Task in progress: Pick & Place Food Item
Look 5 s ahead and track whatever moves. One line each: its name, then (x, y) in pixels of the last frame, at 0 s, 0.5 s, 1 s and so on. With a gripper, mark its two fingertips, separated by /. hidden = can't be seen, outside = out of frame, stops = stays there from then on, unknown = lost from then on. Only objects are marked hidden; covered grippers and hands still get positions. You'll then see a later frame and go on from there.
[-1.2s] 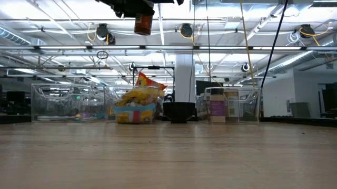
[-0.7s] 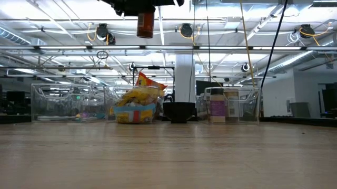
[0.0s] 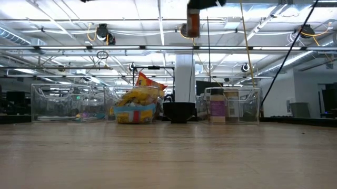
orange spice jar with black lid: (193, 22) (223, 55) (232, 77) (239, 91) (238, 101) (237, 105) stops
robot's left gripper: outside (117, 13)/outside (121, 14)/(118, 0) (120, 14)/(118, 1) (125, 21)/(124, 9) (131, 25)/(130, 14) (131, 25)/(131, 15) outside (81, 6)/outside (85, 26)/(83, 18) (88, 41)/(88, 35)
robot's right gripper: (190, 7)/(194, 11) (218, 41)/(223, 43) (229, 62)/(235, 65) (233, 74)/(241, 76) (231, 87)/(239, 88) (230, 92)/(238, 93) (227, 90)/(239, 92) (227, 53)/(233, 58) (245, 38)/(248, 41) (254, 37)/(255, 40) (252, 53)/(253, 55)

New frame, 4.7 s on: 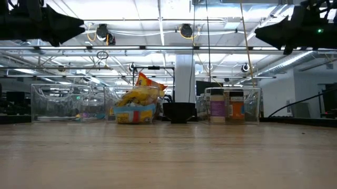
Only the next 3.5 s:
robot's left gripper: (86, 29)/(85, 22) (89, 44)/(88, 38) (90, 49)/(87, 44) (89, 51)/(89, 49) stops
robot's right gripper: (253, 41)/(254, 44) (252, 60)/(253, 62) (253, 68)/(253, 68) stops

